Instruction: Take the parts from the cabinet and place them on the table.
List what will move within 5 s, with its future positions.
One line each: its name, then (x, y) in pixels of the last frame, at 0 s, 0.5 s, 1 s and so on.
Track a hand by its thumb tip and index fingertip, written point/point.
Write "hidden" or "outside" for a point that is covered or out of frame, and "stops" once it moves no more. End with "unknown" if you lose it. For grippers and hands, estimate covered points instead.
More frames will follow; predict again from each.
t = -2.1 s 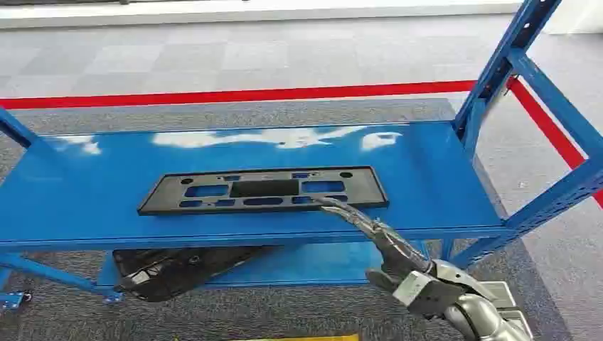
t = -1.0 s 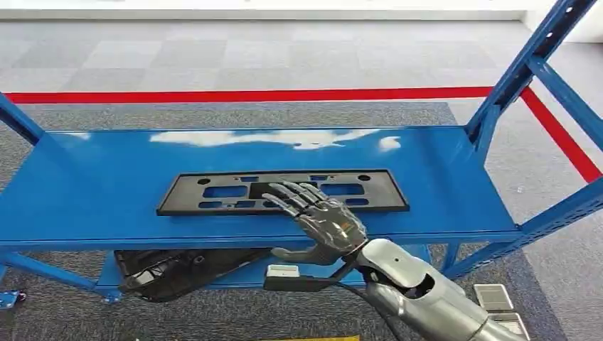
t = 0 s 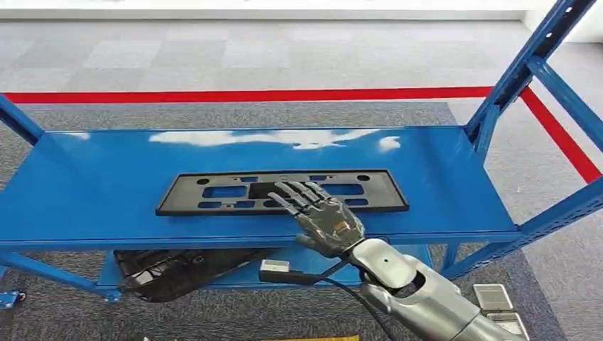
black license plate holder: (283, 192) (283, 192) (283, 192) (285, 189) (284, 181) (263, 181) (215, 207) (186, 230) (186, 234) (189, 229) (193, 221)
right robot hand: (296, 238)/(269, 194) (313, 226)/(292, 187) (330, 213)/(315, 179) (337, 206)/(334, 189) (349, 200)/(342, 184) (362, 201)/(353, 185) (363, 234)/(360, 213) (359, 274)/(357, 247) (359, 276)/(356, 250) (354, 267)/(357, 241) (353, 265)/(356, 239)

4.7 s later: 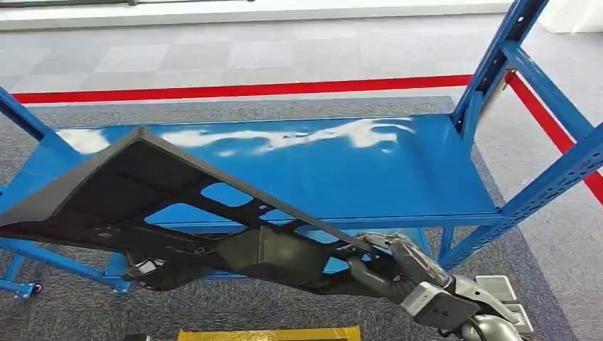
black license plate holder: (193, 221) (193, 221) (219, 233) (199, 263) (189, 279) (188, 291) (187, 302) (182, 307) (178, 308) stops
right robot hand: (351, 262)/(355, 237) (354, 268)/(356, 240) (373, 288)/(380, 263) (372, 296)/(374, 269) (368, 292)/(365, 267) (361, 296)/(355, 273) (358, 301)/(350, 279) (352, 302)/(343, 279) (345, 298)/(334, 276) (341, 297)/(331, 276) (339, 299)/(329, 277)

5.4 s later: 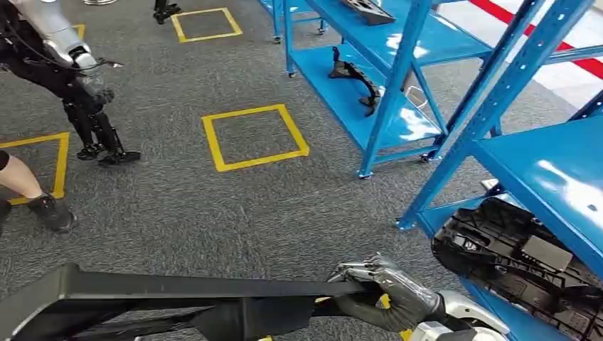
black license plate holder: (171, 310) (167, 317) (169, 321) (175, 323) (181, 325) (189, 325) (198, 322) (203, 322) (206, 322) stops
right robot hand: (336, 300)/(328, 280) (333, 300)/(322, 282) (335, 301)/(323, 284) (342, 301)/(328, 286) (348, 302)/(333, 287) (358, 300)/(342, 284) (369, 296)/(353, 279) (372, 298)/(356, 281) stops
human hand: outside (86, 73)/(95, 86) (126, 71)/(133, 83) (193, 67)/(197, 79) (261, 63)/(260, 74) (326, 64)/(322, 75) (389, 69)/(383, 80) (464, 84)/(455, 95) (538, 105)/(526, 118) (597, 131)/(589, 145) outside

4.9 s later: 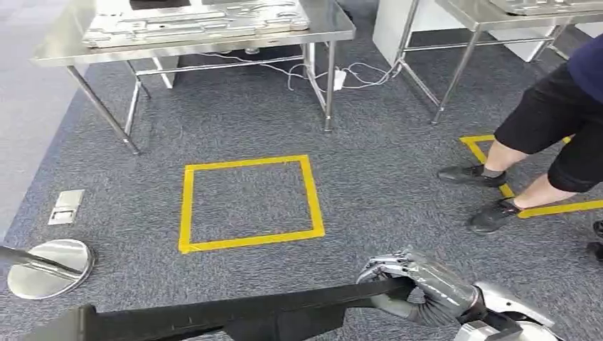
black license plate holder: (209, 323) (212, 324) (214, 324) (217, 325) (217, 325) (217, 326) (220, 327) (223, 327) (226, 329) stops

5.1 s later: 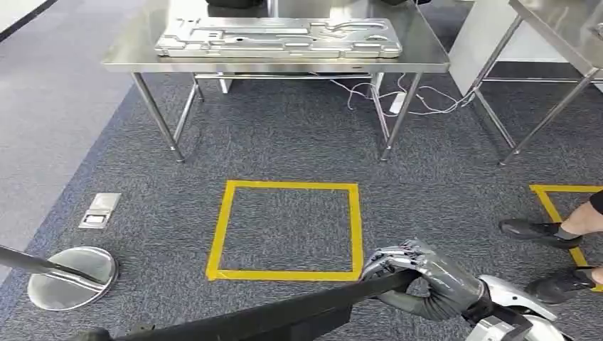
black license plate holder: (230, 330) (242, 333) (245, 334) (221, 320) (217, 305) (219, 306) (218, 312) (221, 306) (225, 305) (226, 304) (226, 291)
right robot hand: (380, 295)/(361, 278) (383, 297)/(359, 278) (381, 299)/(356, 280) (379, 294)/(364, 277) (383, 293)/(372, 272) (389, 295)/(375, 273) (390, 297)/(375, 276) (392, 296)/(378, 274) (393, 294)/(379, 273) (391, 294)/(377, 273) (392, 289)/(382, 268)

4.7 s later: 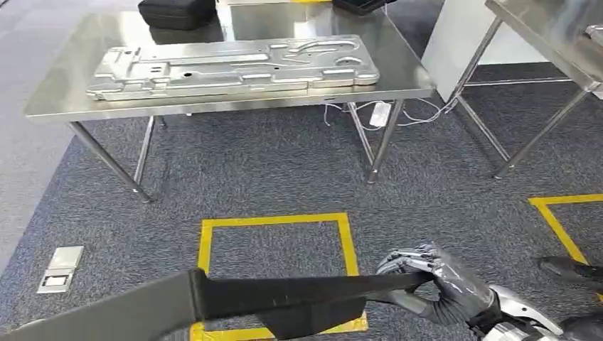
black license plate holder: (226, 304) (226, 282) (234, 257) (244, 247) (240, 255) (237, 268) (236, 269) (236, 275) (236, 282) stops
right robot hand: (390, 294)/(376, 273) (394, 286)/(386, 264) (402, 279)/(401, 255) (413, 276)/(413, 252) (415, 279)/(413, 257) (416, 285)/(413, 263) (416, 285)/(413, 263) (416, 286)/(411, 264) (415, 287)/(409, 266) stops

